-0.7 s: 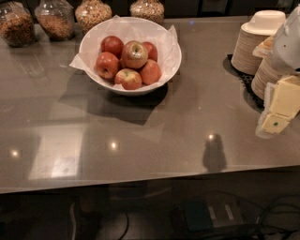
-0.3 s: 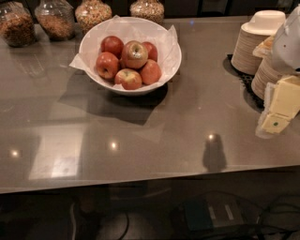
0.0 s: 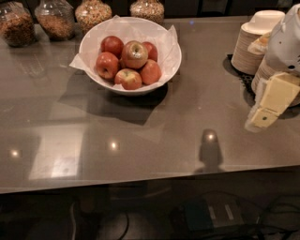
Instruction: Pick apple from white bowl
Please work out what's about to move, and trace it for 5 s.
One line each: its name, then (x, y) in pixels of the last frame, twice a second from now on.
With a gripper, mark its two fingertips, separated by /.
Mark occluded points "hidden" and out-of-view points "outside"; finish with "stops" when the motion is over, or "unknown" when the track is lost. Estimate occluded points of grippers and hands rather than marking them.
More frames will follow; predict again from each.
robot gripper: (251, 128)/(249, 48) (215, 113)/(225, 44) (188, 99)/(204, 36) (165, 85)/(183, 25) (142, 71)/(162, 14) (139, 73)/(159, 20) (137, 75)/(155, 26) (133, 76)/(151, 31) (126, 76)/(145, 33) (121, 76)/(140, 36) (122, 72)/(137, 40)

